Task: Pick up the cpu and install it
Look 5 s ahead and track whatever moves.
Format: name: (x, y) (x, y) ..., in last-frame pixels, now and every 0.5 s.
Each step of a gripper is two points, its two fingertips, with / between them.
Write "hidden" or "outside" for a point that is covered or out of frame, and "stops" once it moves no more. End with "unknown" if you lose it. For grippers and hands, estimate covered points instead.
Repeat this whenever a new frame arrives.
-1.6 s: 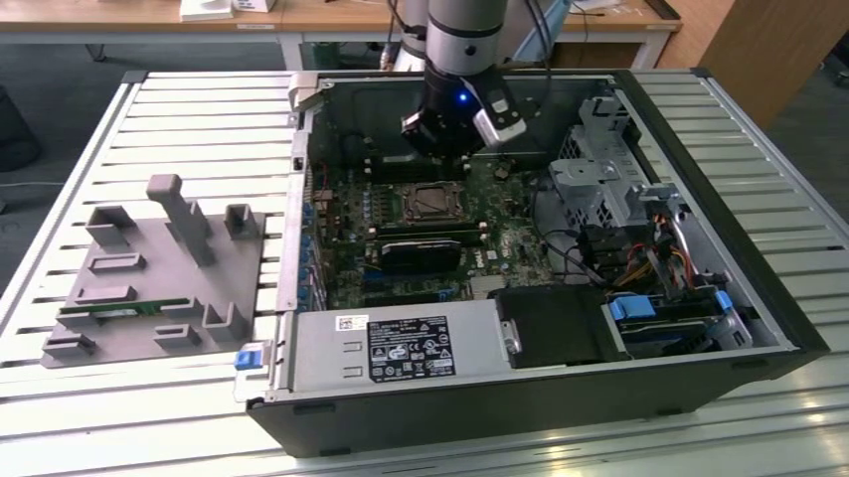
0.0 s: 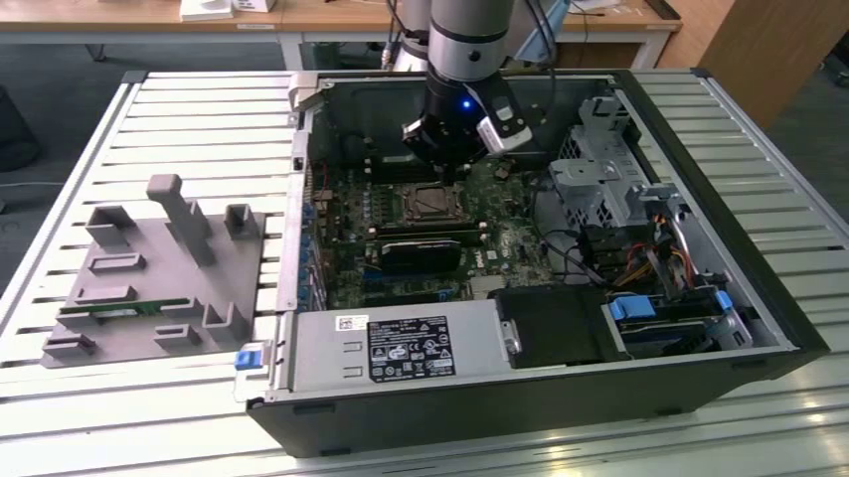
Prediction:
gripper: (446, 187)/(445, 187) (446, 185)/(446, 185) (447, 182)/(446, 182) (448, 188)/(448, 188) (449, 195)/(449, 195) (450, 197)/(449, 197) (450, 201)/(450, 201) (451, 204)/(450, 204) (451, 207)/(451, 207) (449, 208)/(448, 208) (445, 210)/(445, 210)

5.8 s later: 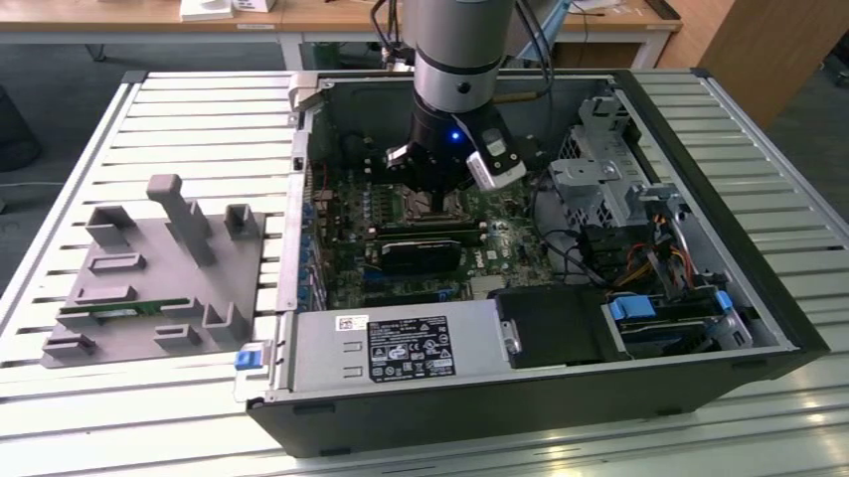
gripper: (436, 211)/(435, 211) (434, 212)/(433, 212) (434, 212)/(433, 212) (434, 212)/(433, 212) (434, 213)/(433, 213) (431, 216)/(430, 216) (428, 217)/(427, 217) (426, 219)/(426, 219) (422, 220)/(421, 220) stops

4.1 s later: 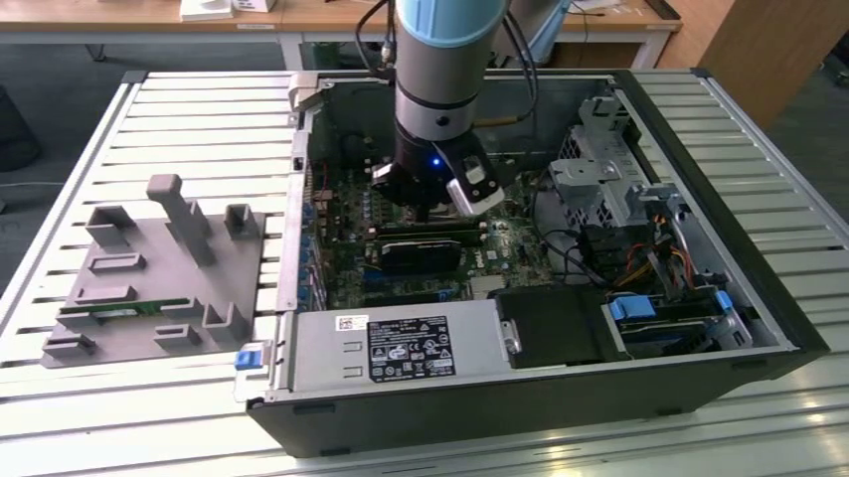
gripper: (421, 221)/(421, 221) (420, 224)/(420, 224) (419, 223)/(418, 223) (416, 225)/(416, 225) (412, 227)/(411, 227) (409, 227)/(408, 227) (407, 226)/(407, 226) stops

